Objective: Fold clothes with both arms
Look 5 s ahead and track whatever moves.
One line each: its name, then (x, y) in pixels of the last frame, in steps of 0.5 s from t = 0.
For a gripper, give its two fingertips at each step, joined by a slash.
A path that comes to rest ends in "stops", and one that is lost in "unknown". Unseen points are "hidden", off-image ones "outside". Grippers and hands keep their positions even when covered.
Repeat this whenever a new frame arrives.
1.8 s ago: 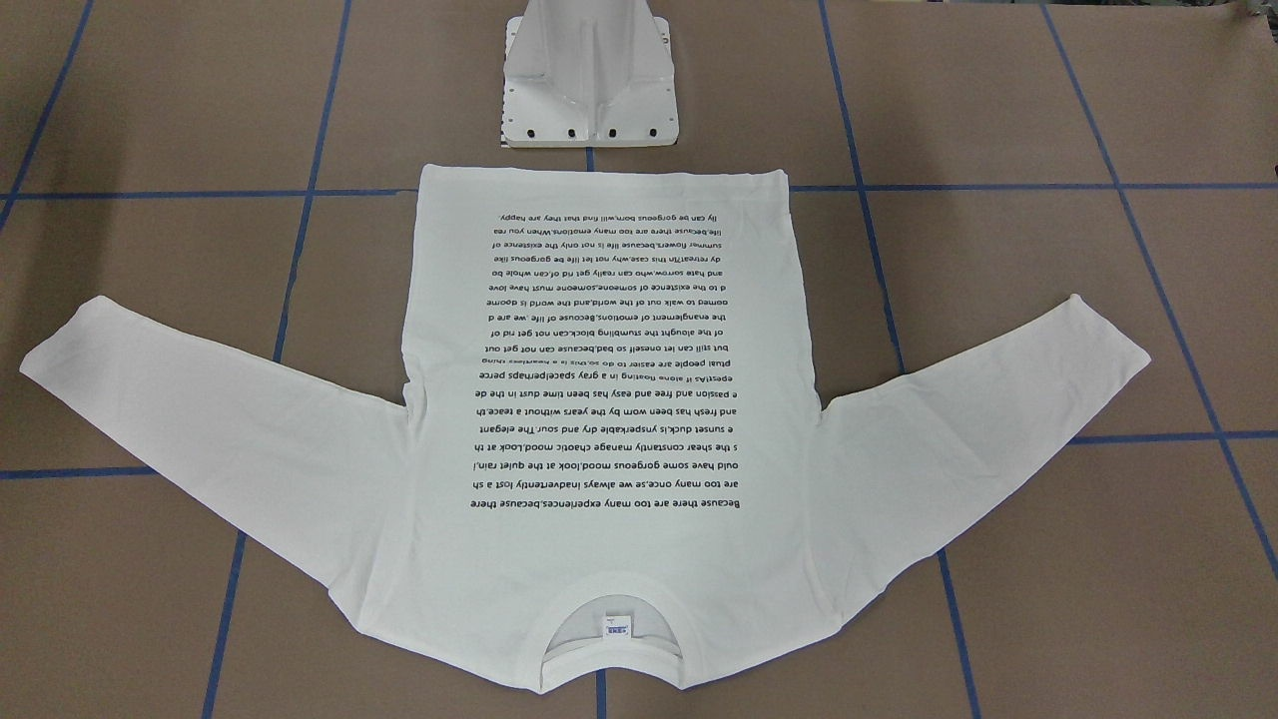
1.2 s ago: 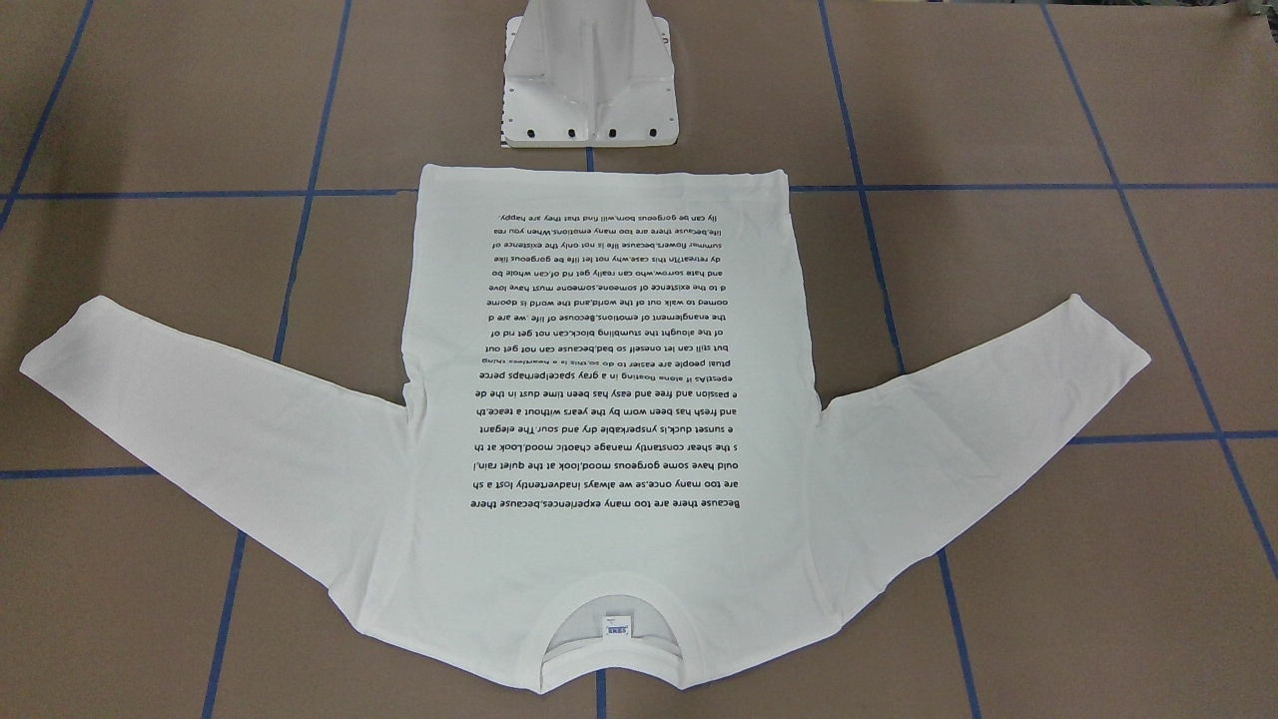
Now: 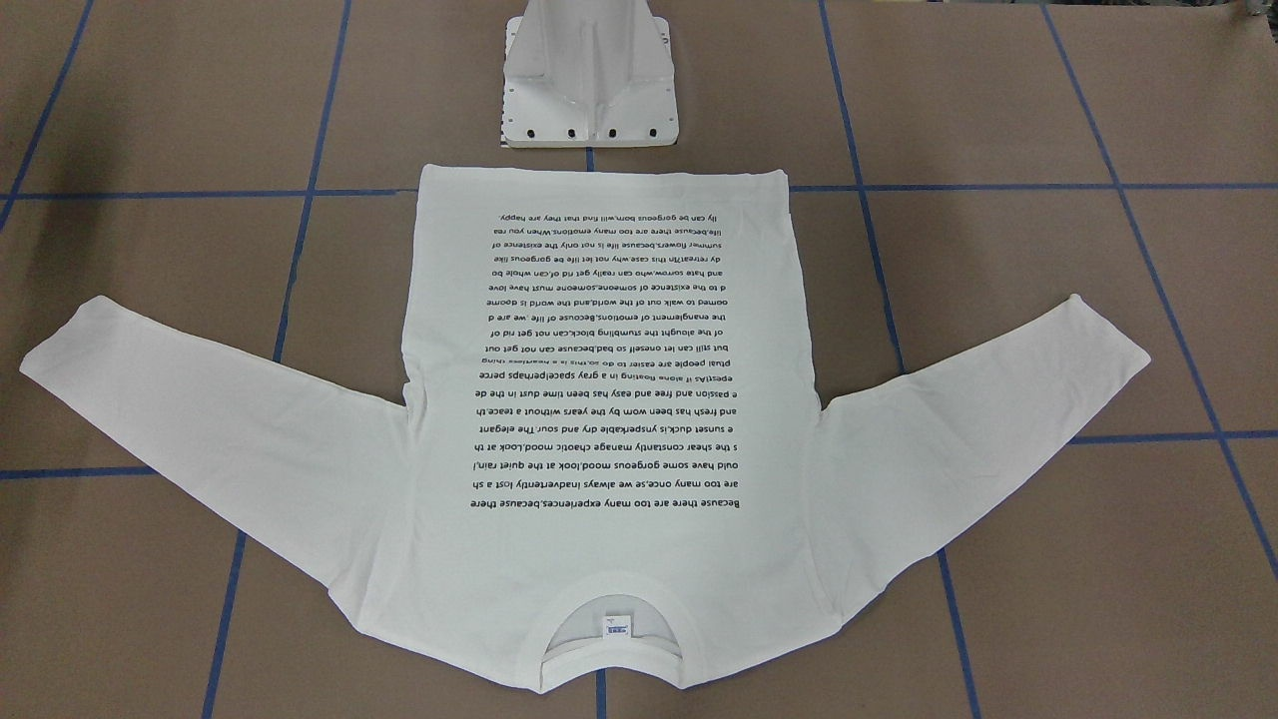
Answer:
white long-sleeved shirt with black text: (597, 433) (597, 433) (597, 433) (597, 433) (597, 433) (598, 434) (600, 435) (608, 435) (625, 435) (642, 435) (647, 435)
robot's right gripper: outside (51, 357)/outside (52, 361)/outside (55, 362)/outside (55, 365)/(25, 369) (48, 364)/(46, 364) (43, 365)/(41, 365) (128, 389)/(126, 389) (417, 410)/(415, 410) (702, 453)/(696, 453) (792, 425)/(728, 423)

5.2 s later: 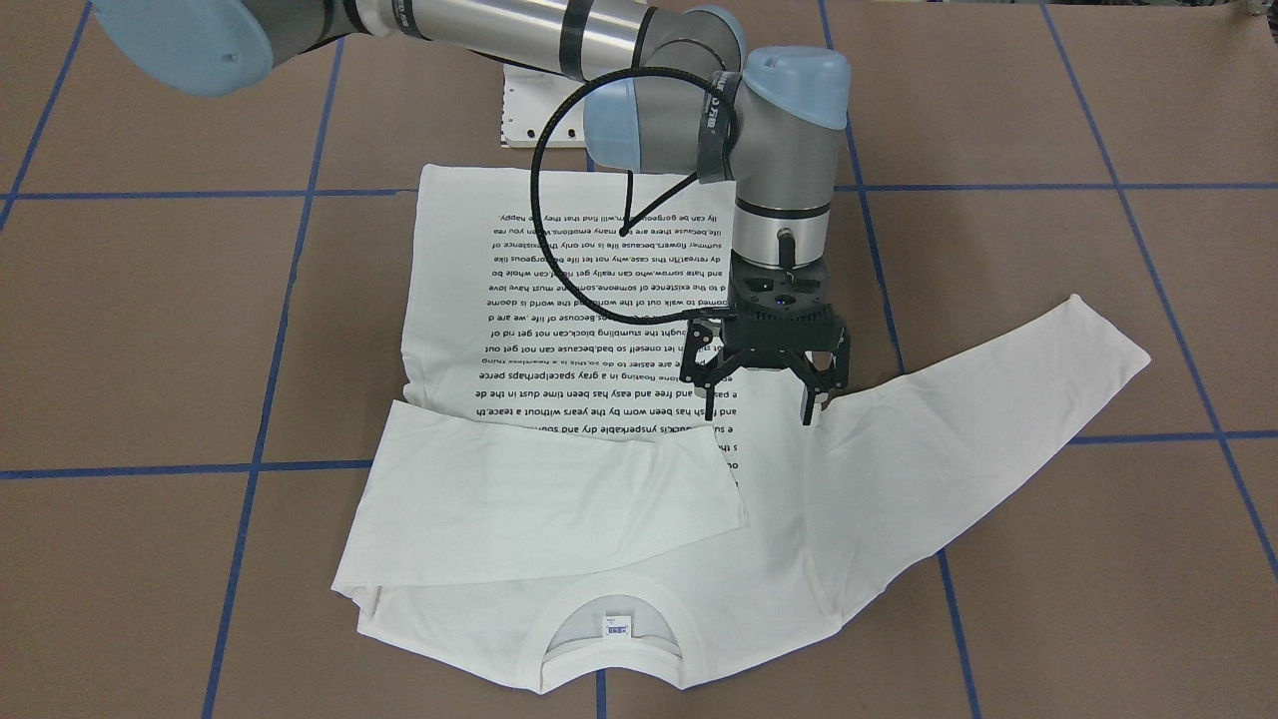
robot's left gripper: outside outside (1261, 302)/(1180, 277) (1176, 316)/(1106, 292) (1120, 316)/(1060, 291) (1100, 315)/(1064, 300) (1094, 314)/(1060, 300) (1075, 309)/(1071, 307) (1090, 320)/(1089, 319) (1070, 383)/(1069, 383) (858, 412)/(857, 412)
robot's right gripper: (797, 422)/(714, 418) (657, 428)/(565, 423) (386, 403)/(284, 418) (261, 365)/(155, 386) (246, 354)/(141, 375) (242, 352)/(136, 372) (241, 344)/(135, 365) stops

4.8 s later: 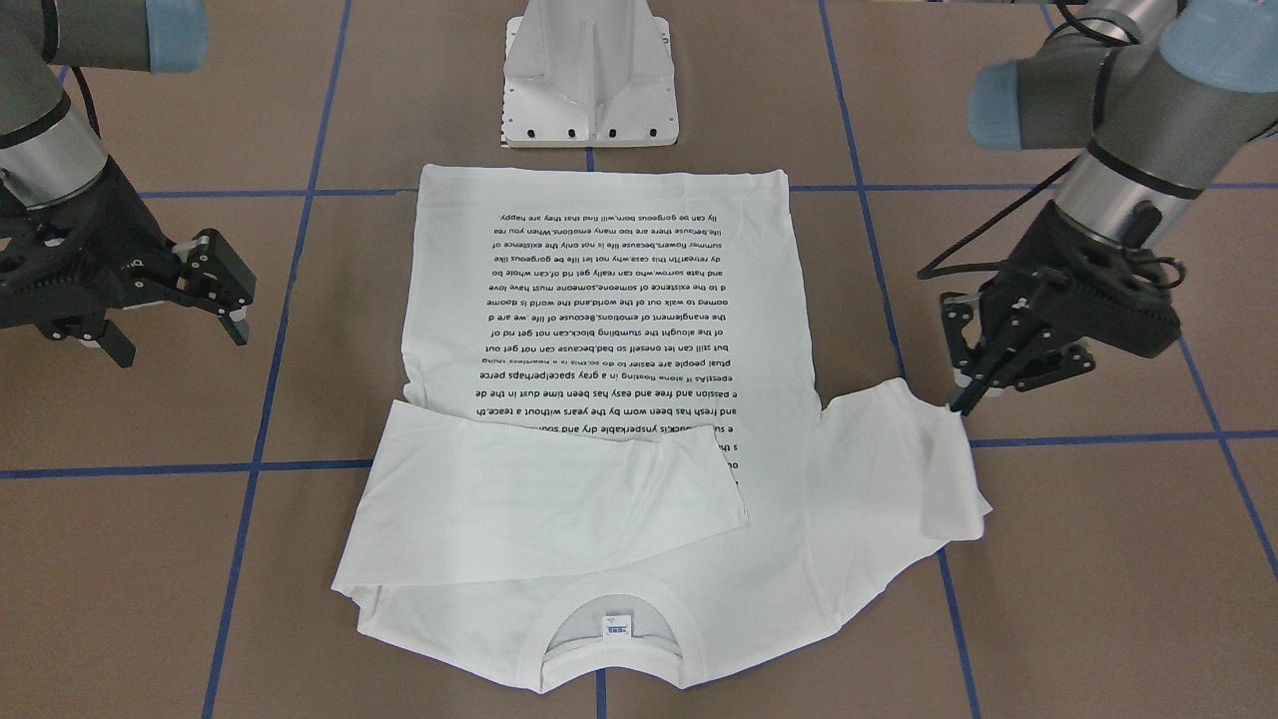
white long-sleeved shirt with black text: (629, 439) (614, 436) (601, 433) stops
robot's left gripper: (964, 408)/(962, 407) (696, 404)/(695, 404) (502, 361)/(499, 360) (533, 369)/(484, 346) (812, 392)/(732, 347) (984, 407)/(897, 354) (1002, 401)/(915, 348) stops
robot's right gripper: (242, 340)/(137, 361) (241, 342)/(136, 362) (240, 344)/(135, 363) (265, 344)/(162, 362) (407, 371)/(312, 380) (547, 427)/(461, 426) (587, 440)/(513, 433) (577, 441)/(515, 434) (567, 446)/(511, 439) (559, 446)/(508, 440) (537, 445)/(531, 445)

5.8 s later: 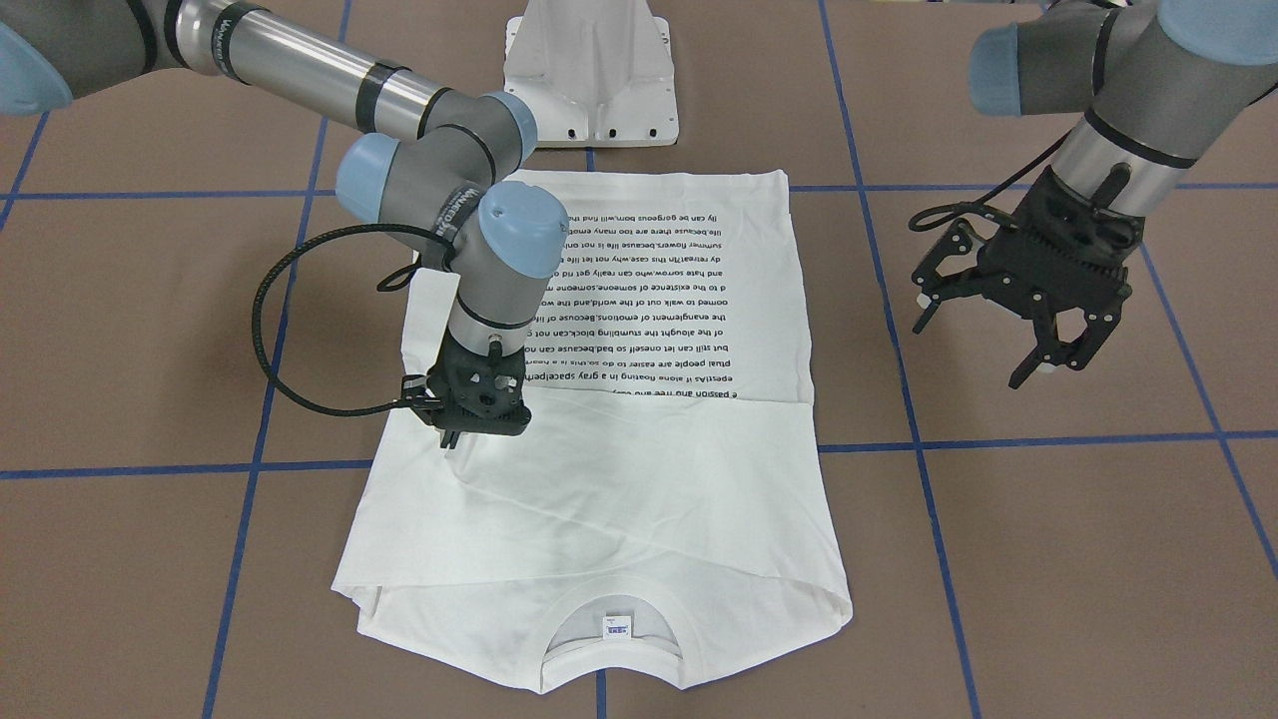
robot's left gripper: (1008, 381)/(921, 331) (1005, 378)/(917, 329) (954, 360)/(871, 322) (853, 273)/(780, 249) (815, 205)/(751, 194) (819, 186)/(759, 182) (809, 185)/(759, 182) (799, 185)/(764, 183) (792, 183)/(766, 181) (777, 181)/(777, 181) (767, 167)/(766, 167)
robot's right gripper: (448, 443)/(446, 443) (435, 435)/(411, 434) (469, 365)/(387, 366) (454, 250)/(376, 252) (453, 193)/(382, 193) (448, 187)/(378, 186) (447, 187)/(377, 186) (448, 186)/(378, 186) (448, 185)/(378, 185) (446, 184)/(377, 183) (436, 181)/(372, 180)

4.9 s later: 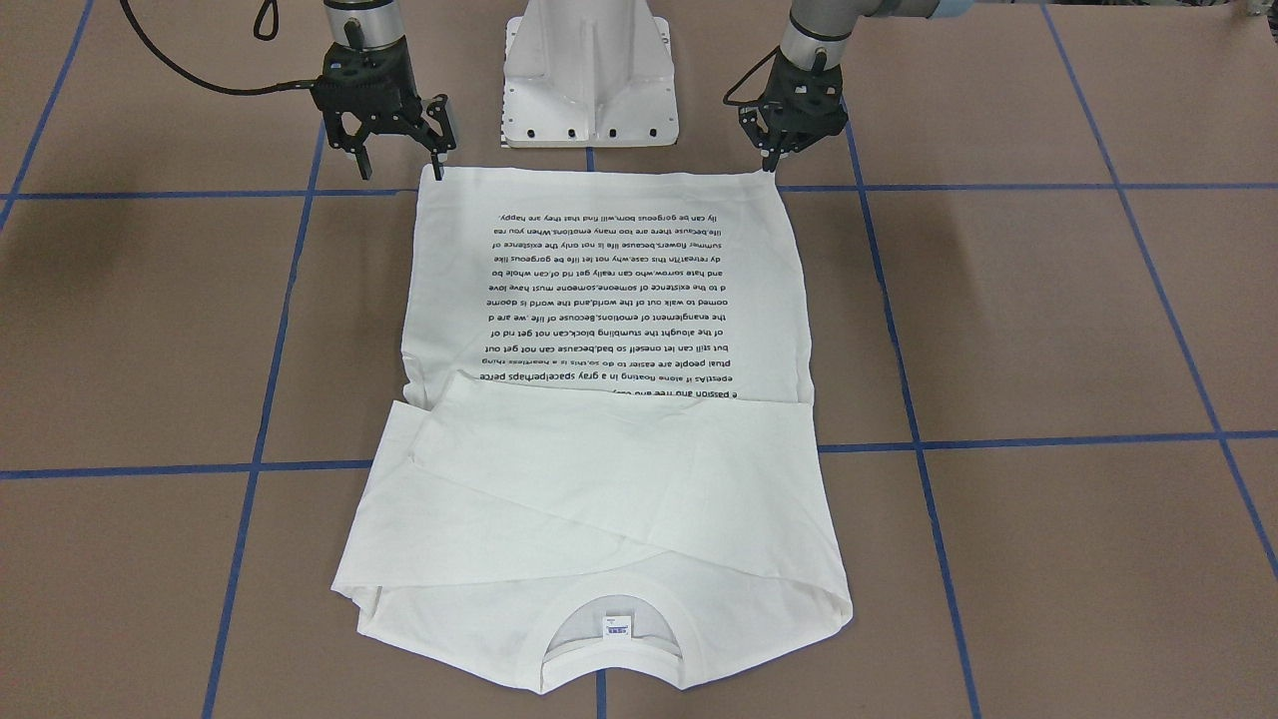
white long-sleeved shirt with black text: (601, 433) (601, 433) (601, 433) (601, 433) (601, 431) (600, 406) (597, 336) (598, 321) (605, 382) (613, 414) (618, 425)
robot's left gripper: (768, 170)/(768, 170) (762, 161)/(762, 161) (763, 161)/(762, 161) (762, 159)/(762, 159) (760, 155)/(760, 155) (756, 123)/(756, 123) (773, 1)/(773, 1) (790, 57)/(790, 57) (862, 220)/(862, 220) (887, 370)/(886, 370) (873, 472)/(872, 472)
robot's right gripper: (438, 181)/(372, 180) (432, 182)/(394, 180) (439, 176)/(414, 175) (444, 179)/(420, 179) (433, 181)/(430, 181) (415, 163)/(413, 163) (359, 58)/(356, 58) (359, 100)/(356, 100) (346, 253)/(344, 253) (359, 416)/(356, 416) (382, 500)/(379, 500)

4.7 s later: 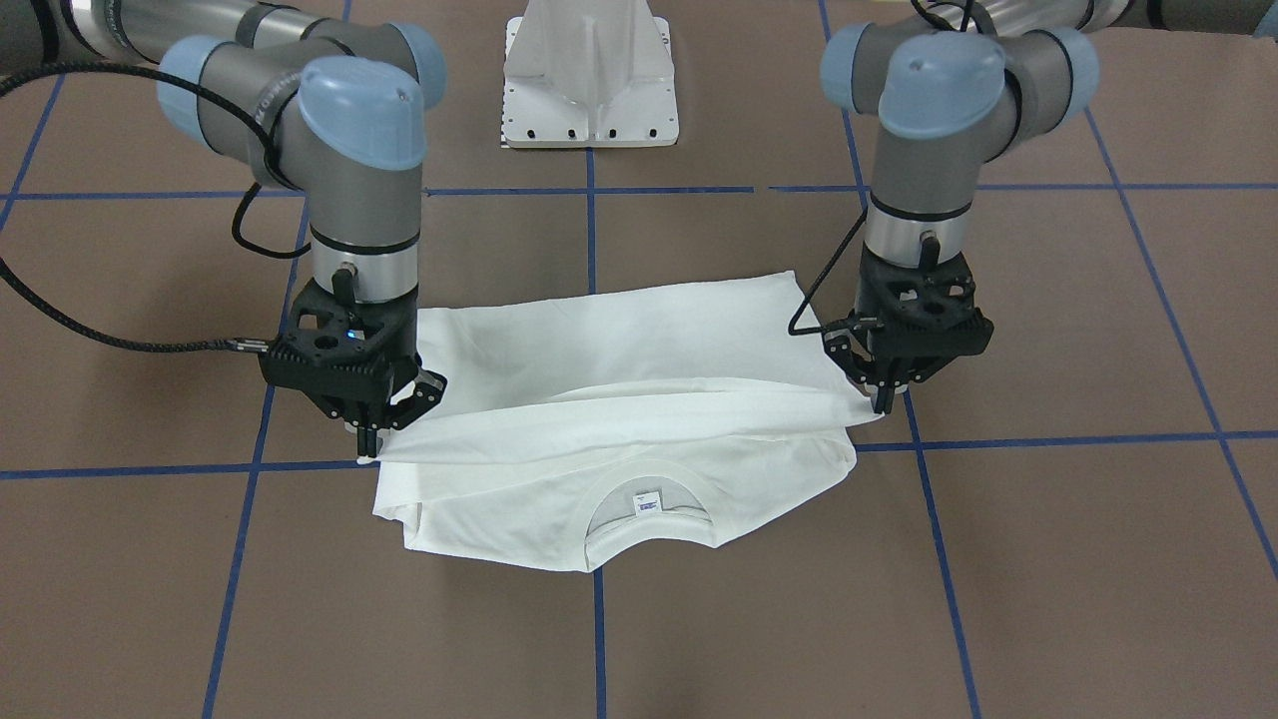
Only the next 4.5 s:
white long-sleeved shirt with black text: (615, 421) (619, 427) (623, 431) (620, 431) (619, 431) (619, 431) (619, 431) (629, 436) (701, 471) (757, 497)
robot's left gripper: (881, 409)/(881, 409) (871, 489)/(871, 489) (867, 465)/(835, 460) (901, 358)/(826, 338) (859, 315)/(793, 299) (820, 299)/(761, 285) (796, 295)/(756, 286) (781, 291)/(778, 290) (908, 388)/(904, 387) (994, 578)/(990, 578)
robot's right gripper: (372, 452)/(370, 452) (383, 512)/(380, 512) (419, 522)/(376, 518) (421, 488)/(332, 494) (417, 479)/(330, 488) (417, 478)/(330, 487) (419, 477)/(332, 486) (420, 477)/(333, 486) (428, 470)/(342, 480) (458, 444)/(373, 455)

